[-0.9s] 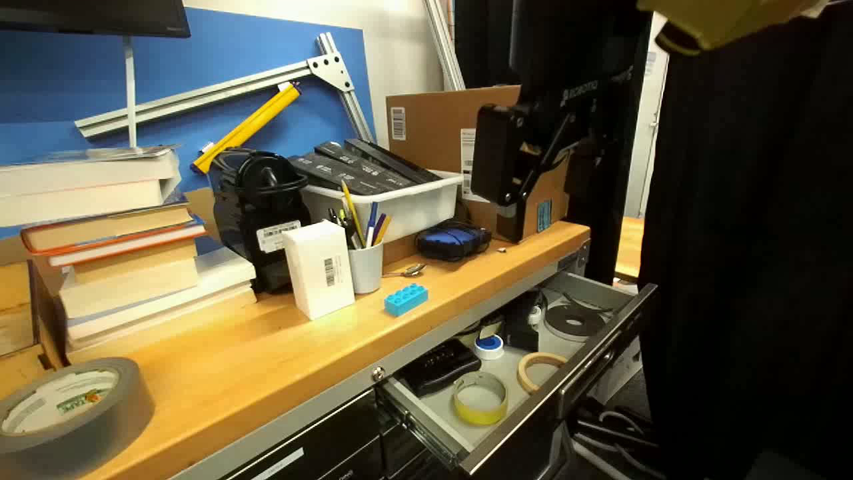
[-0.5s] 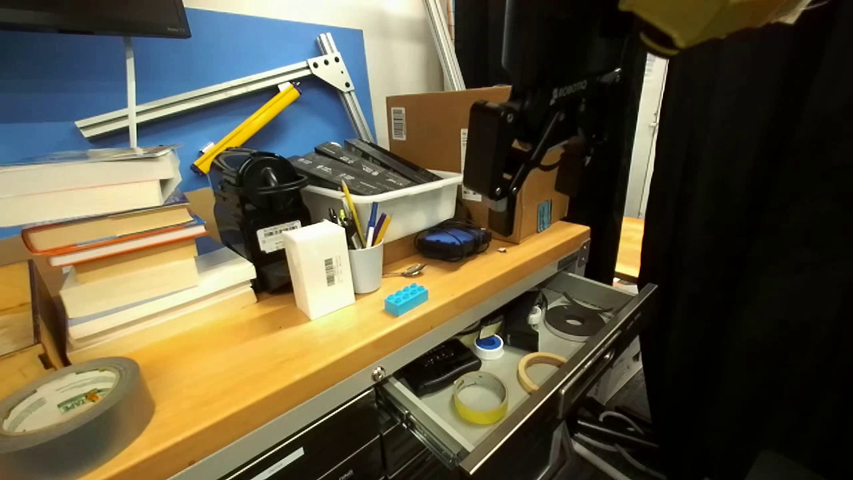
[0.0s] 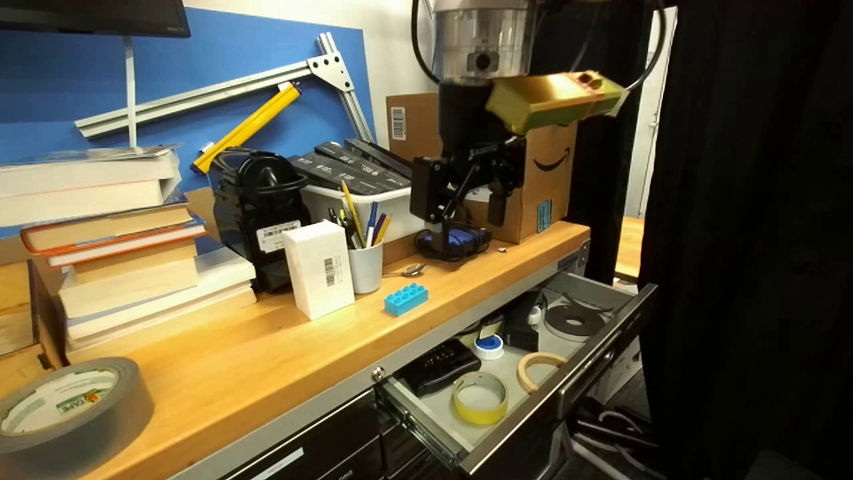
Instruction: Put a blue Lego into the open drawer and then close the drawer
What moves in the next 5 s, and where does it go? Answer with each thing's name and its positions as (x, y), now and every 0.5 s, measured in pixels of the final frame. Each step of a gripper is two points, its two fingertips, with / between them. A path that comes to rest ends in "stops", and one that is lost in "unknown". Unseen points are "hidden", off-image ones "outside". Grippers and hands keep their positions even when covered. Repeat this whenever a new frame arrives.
grey drawer with black front: (517, 368) (517, 368) (517, 368) (517, 368) (517, 368) (517, 368) (517, 368) (505, 362) (492, 355) (483, 352) (474, 348)
gripper: (493, 224)/(443, 247) (451, 261)/(411, 285) (431, 285)/(393, 309) (426, 295)/(392, 316) (452, 299)/(424, 317) (523, 339)/(486, 360) (577, 366)/(537, 392) (596, 406)/(556, 436) (534, 393)/(486, 421) (487, 340)/(441, 366) (472, 342)/(424, 369)

